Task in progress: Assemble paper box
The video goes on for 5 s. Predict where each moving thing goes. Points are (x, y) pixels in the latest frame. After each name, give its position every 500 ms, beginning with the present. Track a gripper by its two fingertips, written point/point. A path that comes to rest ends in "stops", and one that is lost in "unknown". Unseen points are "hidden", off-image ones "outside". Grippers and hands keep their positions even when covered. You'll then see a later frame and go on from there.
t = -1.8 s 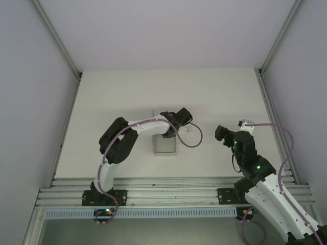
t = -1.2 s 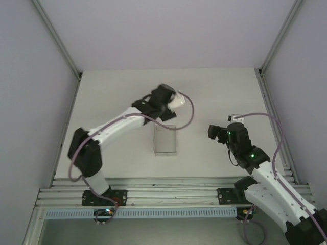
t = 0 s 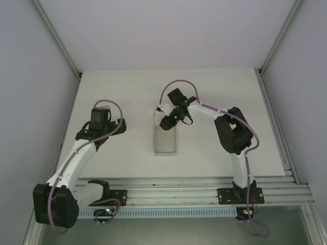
white paper box: (165, 137) (160, 133) (167, 125) (169, 122) (168, 122) (169, 122) (169, 121) (170, 121) (169, 116) (169, 111) (170, 111)
robot's left gripper: (102, 126)/(121, 121) (103, 126)/(121, 121) (104, 124)/(122, 120) (118, 121)/(135, 120) (140, 102)/(154, 109) (151, 102)/(157, 109) (155, 110)/(157, 112) (154, 111)/(155, 112) (156, 105)/(157, 105) (158, 100)/(158, 100) (160, 106)/(160, 106)
robot's right gripper: (161, 125)/(165, 121) (166, 128)/(168, 126) (181, 128)/(183, 127) (178, 124)/(186, 124) (179, 113)/(196, 106) (182, 108)/(191, 101) (185, 110)/(188, 108) (186, 110)/(187, 109) (185, 104)/(185, 104) (184, 99)/(184, 99) (185, 108)/(185, 108)

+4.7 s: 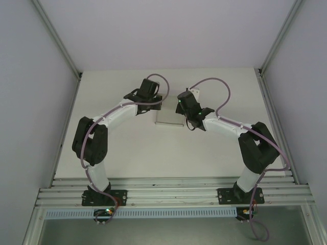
white paper box: (170, 110) (169, 111) (170, 116) (170, 122) (170, 122) (170, 124) (170, 126) (169, 126) (169, 127) (170, 125) (170, 122)
robot's left gripper: (158, 101)/(159, 101) (160, 109)/(160, 109) (156, 113)/(165, 114) (150, 115)/(166, 119) (146, 101)/(164, 104) (150, 102)/(166, 103) (150, 115)/(165, 116) (150, 118)/(165, 118) (148, 107)/(163, 108) (159, 115)/(164, 115) (158, 114)/(159, 114)
robot's right gripper: (184, 102)/(184, 102) (185, 111)/(185, 111) (183, 117)/(184, 117) (180, 121)/(188, 121) (173, 119)/(192, 117) (179, 106)/(197, 106) (176, 124)/(193, 123) (174, 125)/(191, 125) (178, 123)/(196, 123) (184, 129)/(201, 132) (181, 123)/(196, 128)

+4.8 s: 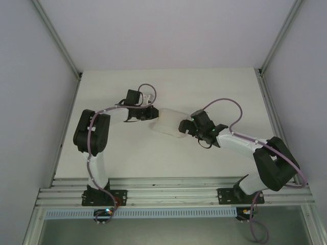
white paper box: (170, 122) (171, 120) (170, 120) (178, 118) (181, 118) (181, 118) (182, 118) (182, 118) (176, 123) (174, 129) (173, 133)
robot's left gripper: (160, 114)/(161, 114) (158, 114)/(159, 114) (156, 116)/(159, 115) (159, 100)/(172, 109) (167, 112)/(174, 131) (172, 115)/(176, 135) (171, 114)/(174, 126) (172, 116)/(174, 123) (166, 124)/(167, 132) (166, 130)/(167, 137) (166, 132)/(167, 139)
robot's right gripper: (182, 125)/(198, 130) (176, 118)/(189, 124) (173, 112)/(178, 115) (181, 111)/(185, 116) (185, 114)/(187, 120) (185, 114)/(186, 121) (185, 114)/(187, 120) (187, 112)/(189, 126) (204, 105)/(216, 107) (188, 125)/(197, 120) (187, 124)/(192, 121)

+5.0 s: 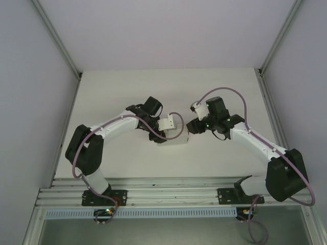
robot's left gripper: (166, 132)/(167, 139) (166, 131)/(167, 138) (166, 131)/(168, 138) (166, 129)/(168, 137) (164, 121)/(170, 138) (144, 121)/(155, 131) (147, 125)/(153, 131) (151, 126)/(155, 129) (151, 126)/(155, 129) (152, 127)/(153, 129) (154, 128)/(154, 128)
robot's right gripper: (187, 124)/(192, 121) (188, 124)/(188, 124) (188, 126)/(188, 126) (188, 128)/(188, 128) (188, 127)/(188, 127) (186, 128)/(186, 128) stops

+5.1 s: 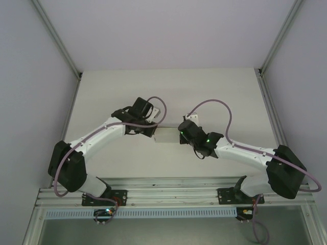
robot's left gripper: (154, 128)/(154, 129) (153, 130)/(153, 130) (154, 133)/(154, 133) (148, 133)/(157, 135) (142, 123)/(159, 126) (144, 127)/(158, 129) (153, 130)/(159, 131) (157, 129)/(158, 129) (138, 109)/(155, 110) (103, 118)/(121, 114) (100, 121)/(118, 116)
robot's right gripper: (184, 129)/(184, 129) (183, 131)/(183, 131) (184, 132)/(184, 132) (180, 136)/(189, 134) (178, 129)/(196, 126) (184, 128)/(202, 128) (185, 130)/(193, 131) (186, 129)/(188, 130) (173, 124)/(189, 117) (166, 138)/(170, 120) (167, 142)/(170, 129)

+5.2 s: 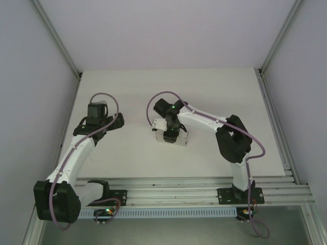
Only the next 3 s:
white paper box: (172, 135) (176, 123) (173, 122) (173, 125) stops
robot's left gripper: (100, 121)/(118, 116) (99, 121)/(118, 116) (98, 121)/(117, 116) (98, 121)/(117, 116) (94, 118)/(113, 114) (96, 121)/(114, 119) (94, 119)/(111, 117)
robot's right gripper: (169, 138)/(170, 131) (173, 123)/(173, 117) (171, 120)/(170, 114) (172, 136)/(171, 120) (192, 110)/(209, 96) (213, 122)/(230, 118) (216, 110)/(233, 108)

